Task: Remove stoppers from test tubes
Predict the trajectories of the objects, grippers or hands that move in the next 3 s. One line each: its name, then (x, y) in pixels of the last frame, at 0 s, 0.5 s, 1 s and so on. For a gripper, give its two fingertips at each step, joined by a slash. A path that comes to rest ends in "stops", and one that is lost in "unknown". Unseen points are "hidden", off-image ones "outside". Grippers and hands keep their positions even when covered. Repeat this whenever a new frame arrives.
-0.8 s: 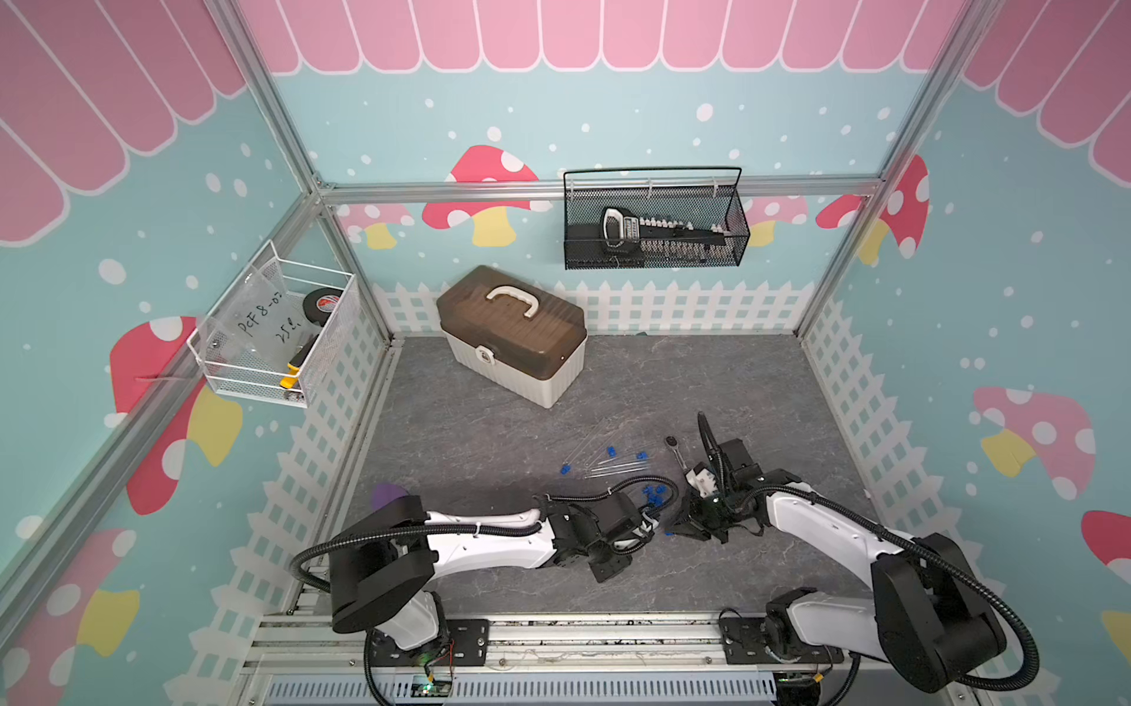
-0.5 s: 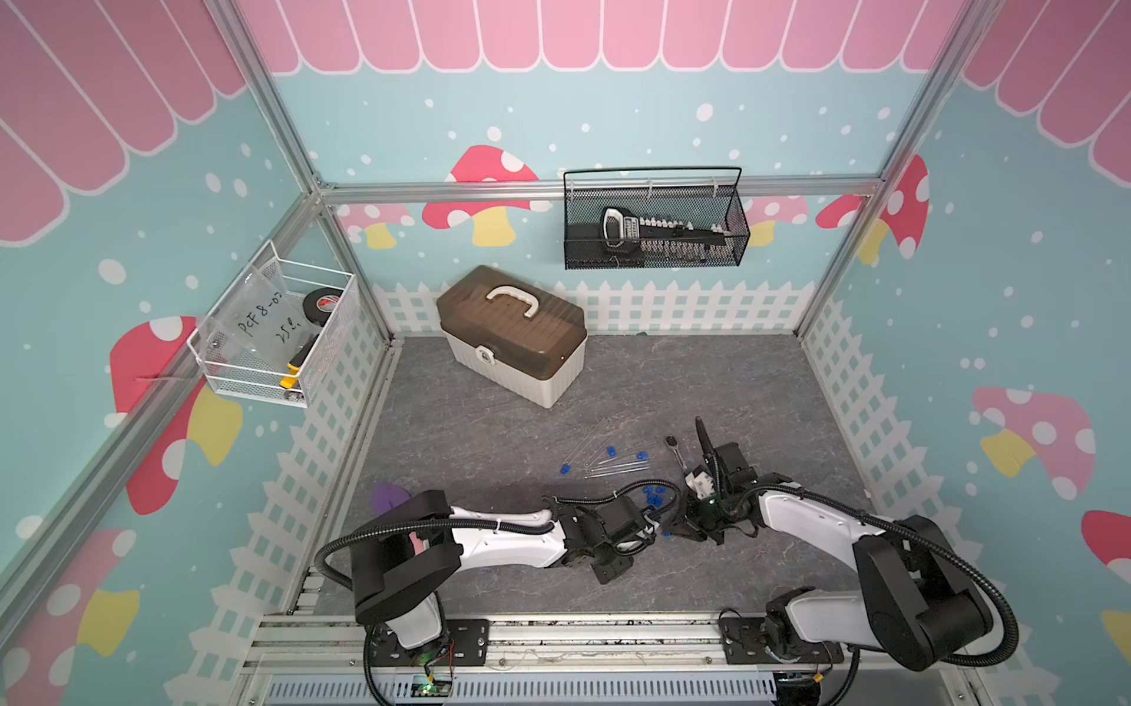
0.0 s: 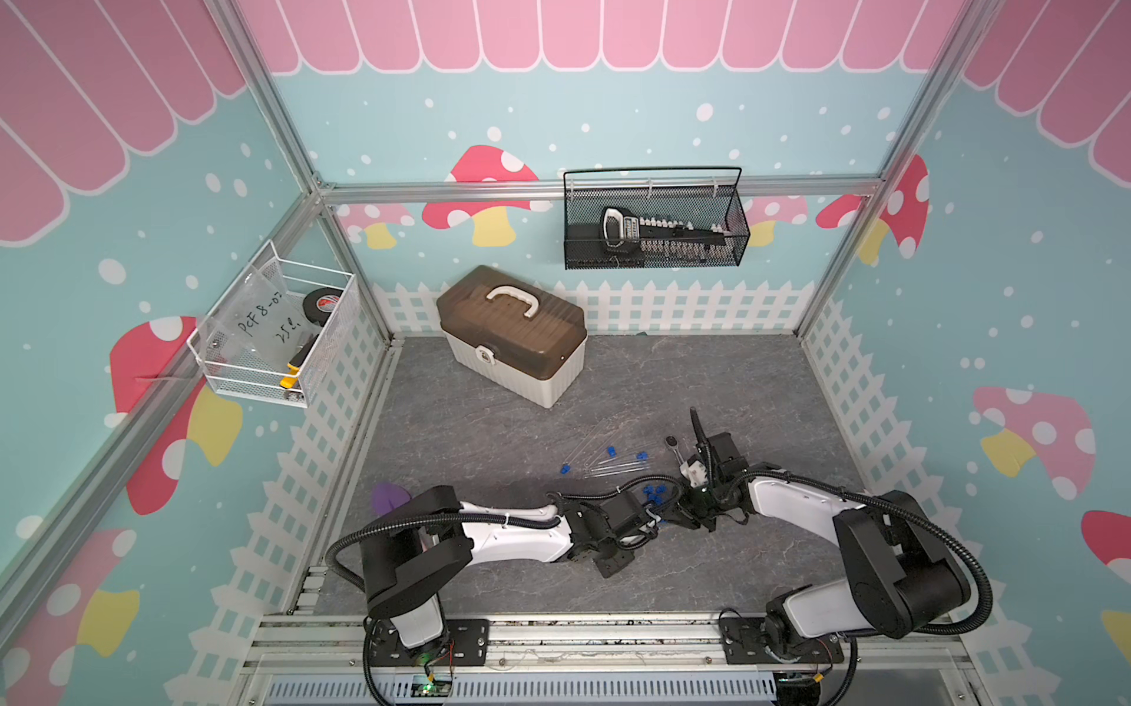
clear test tube: (634, 531) (628, 527) (617, 540) (611, 549) stops
robot's left gripper: (618, 543)/(623, 551) (609, 531)/(619, 548) (586, 484)/(615, 517) (486, 446)/(533, 450) (411, 444)/(459, 433) (435, 430)/(477, 426) (430, 421)/(472, 415)
robot's right gripper: (658, 514)/(663, 519) (654, 502)/(663, 509) (681, 459)/(708, 466) (728, 456)/(766, 455) (727, 435)/(761, 432) (726, 429)/(769, 428) (725, 428)/(769, 426)

